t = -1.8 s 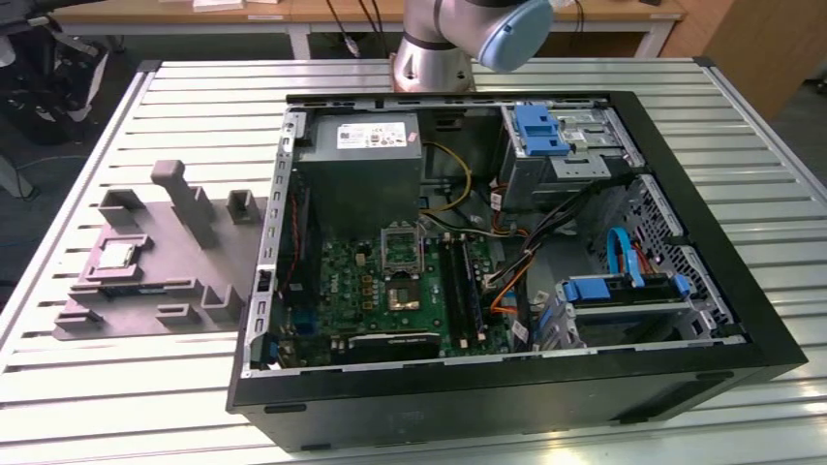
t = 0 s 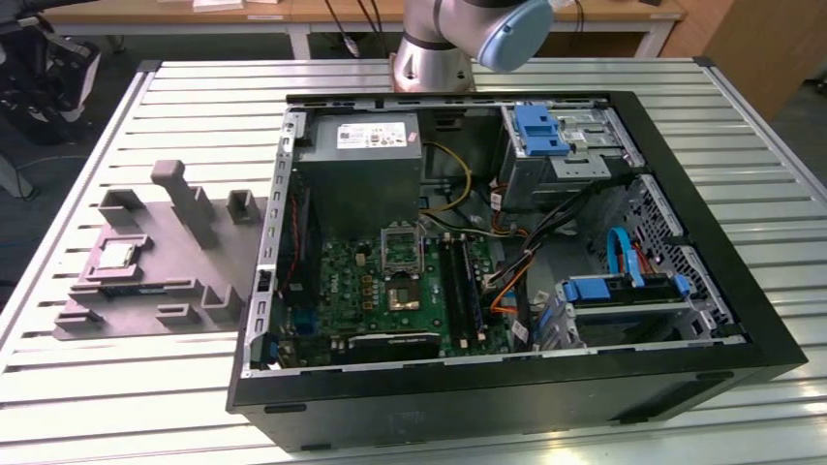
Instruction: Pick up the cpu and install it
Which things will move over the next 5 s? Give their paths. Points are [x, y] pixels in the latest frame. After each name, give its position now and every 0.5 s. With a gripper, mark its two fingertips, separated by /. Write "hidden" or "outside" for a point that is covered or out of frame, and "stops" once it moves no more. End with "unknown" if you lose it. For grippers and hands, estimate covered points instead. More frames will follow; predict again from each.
gripper: [86, 146]/[85, 146] [84, 146]/[83, 146] [82, 146]/[81, 146] [80, 146]/[79, 146] [78, 146]/[78, 146] [76, 146]/[76, 146] [74, 147]/[74, 147] [72, 147]/[72, 147] stops

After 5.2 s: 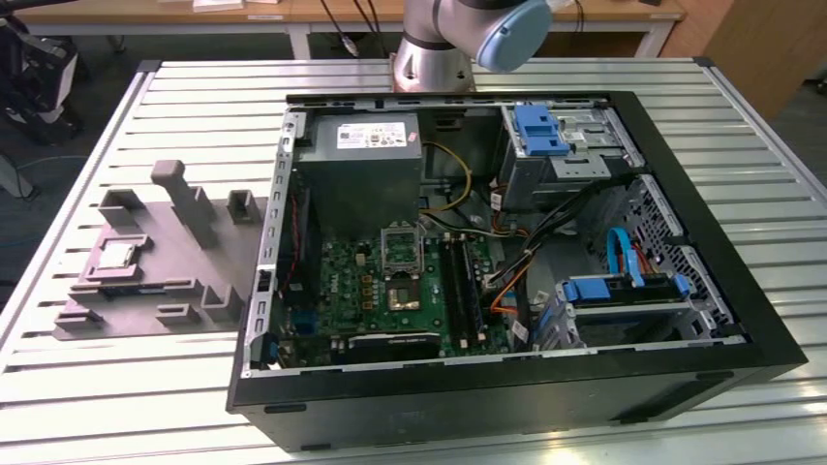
gripper: [66, 147]/[66, 147] [64, 147]/[64, 147] [61, 148]/[61, 148] [42, 149]/[41, 149] [40, 149]/[39, 149] [38, 149]/[38, 149] [36, 150]/[36, 150] [33, 150]/[33, 150] [37, 150]/[26, 150] [45, 150]/[13, 150] [49, 151]/[11, 152]

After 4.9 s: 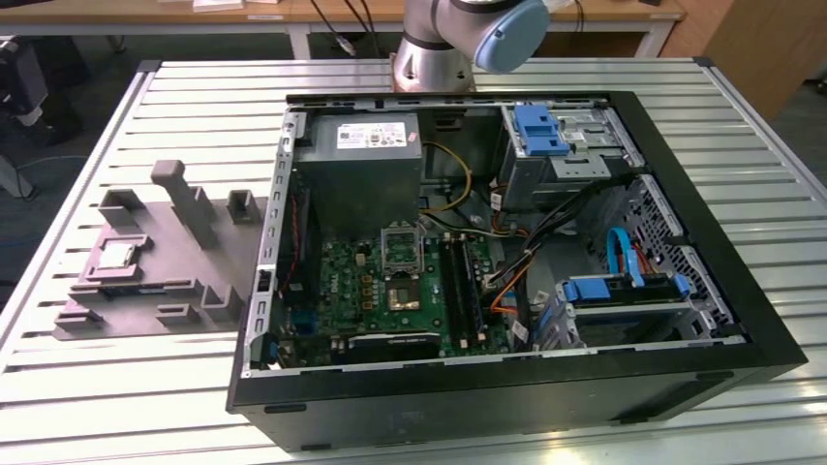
gripper: [48, 150]/[10, 151] [51, 154]/[12, 156] [52, 155]/[13, 157] [53, 156]/[14, 157] [53, 157]/[15, 158] [56, 159]/[17, 161] [57, 161]/[19, 163] stops

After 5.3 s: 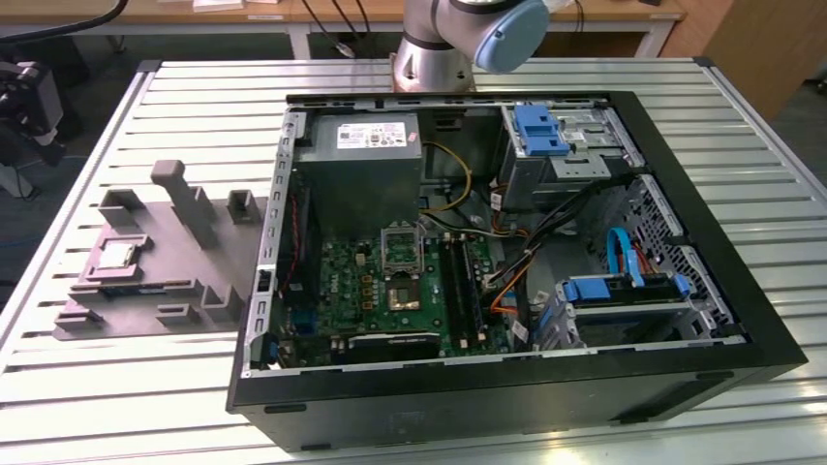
gripper: [62, 168]/[24, 169] [64, 171]/[26, 173] [64, 172]/[27, 174] [65, 173]/[27, 175] [68, 177]/[31, 179] [69, 177]/[31, 179] [69, 178]/[32, 180] [76, 186]/[39, 188] [76, 186]/[40, 188] [78, 188]/[42, 190] [81, 191]/[45, 193]

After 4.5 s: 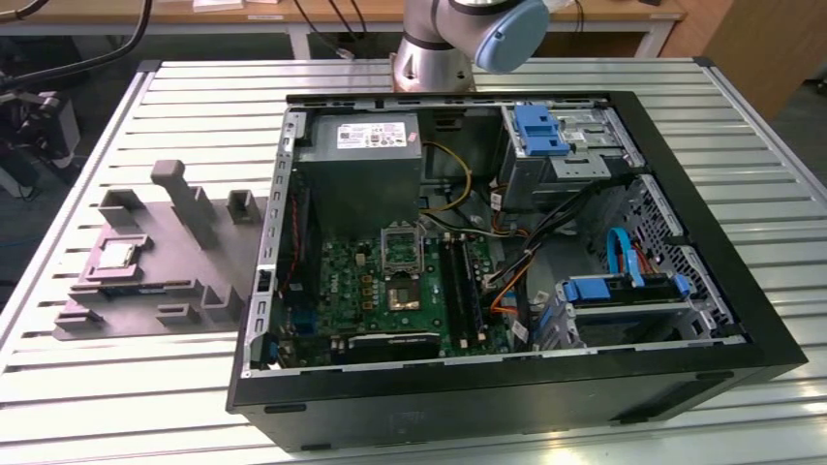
gripper: [78, 188]/[42, 190] [81, 191]/[45, 193] [82, 192]/[46, 194] [82, 193]/[46, 194] [82, 193]/[46, 194] [86, 192]/[41, 194] [91, 195]/[43, 198] [93, 204]/[46, 207] [98, 209]/[50, 212] [101, 214]/[55, 216] [102, 214]/[56, 217]

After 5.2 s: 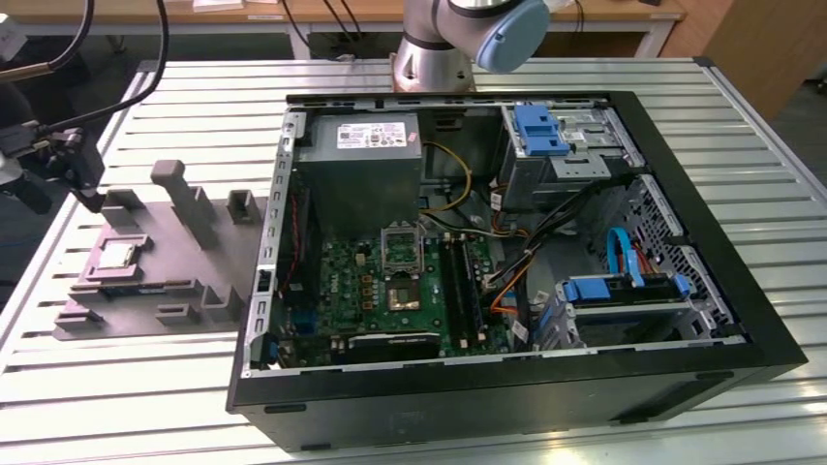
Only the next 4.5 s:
gripper: [102, 214]/[56, 217] [104, 216]/[58, 220] [107, 220]/[62, 224] [108, 222]/[62, 225] [108, 222]/[62, 225] [108, 222]/[63, 225] [111, 225]/[65, 228] [114, 229]/[69, 232] stops

